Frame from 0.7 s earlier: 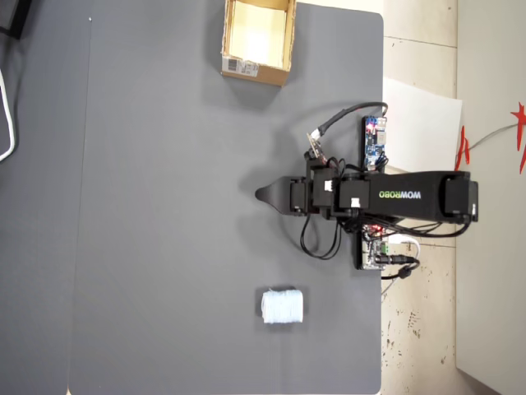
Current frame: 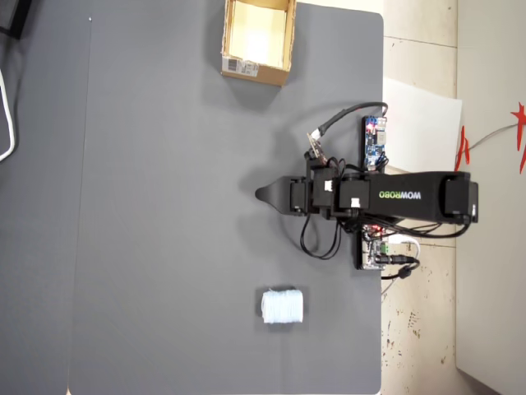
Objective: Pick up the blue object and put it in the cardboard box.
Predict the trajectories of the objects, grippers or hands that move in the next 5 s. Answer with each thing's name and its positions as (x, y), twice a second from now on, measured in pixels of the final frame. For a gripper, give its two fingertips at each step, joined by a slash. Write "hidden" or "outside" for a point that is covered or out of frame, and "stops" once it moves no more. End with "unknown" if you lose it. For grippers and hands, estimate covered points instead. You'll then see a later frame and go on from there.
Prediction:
light blue thread spool: (282, 306) (282, 306) (282, 306) (282, 306) (282, 306) (282, 306) (282, 306) (282, 306) (280, 305) (278, 304) (261, 293)
black robot gripper: (256, 194)/(261, 195) (256, 194)/(261, 195) (256, 194)/(261, 195) (256, 194)/(261, 195) (256, 194)/(261, 195) (258, 229)/(263, 228) (257, 285)/(267, 268) (275, 325)/(280, 290) (277, 328)/(281, 293) (274, 322)/(278, 292) (255, 309)/(263, 281)

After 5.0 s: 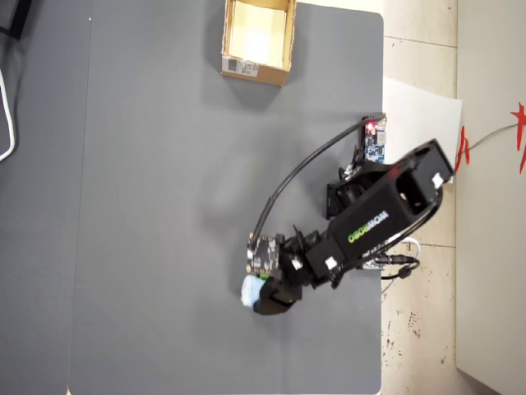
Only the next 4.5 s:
light blue thread spool: (261, 293) (245, 222) (237, 140) (256, 38) (260, 30) (251, 36) stops
black robot gripper: (255, 309)/(263, 281) (238, 220)/(249, 215) (231, 122)/(243, 140) (258, 13)/(263, 53) (267, 5)/(266, 43) (257, 21)/(258, 52) (237, 125)/(247, 144) (239, 158)/(249, 170) (246, 173)/(255, 180) (254, 188)/(260, 191)

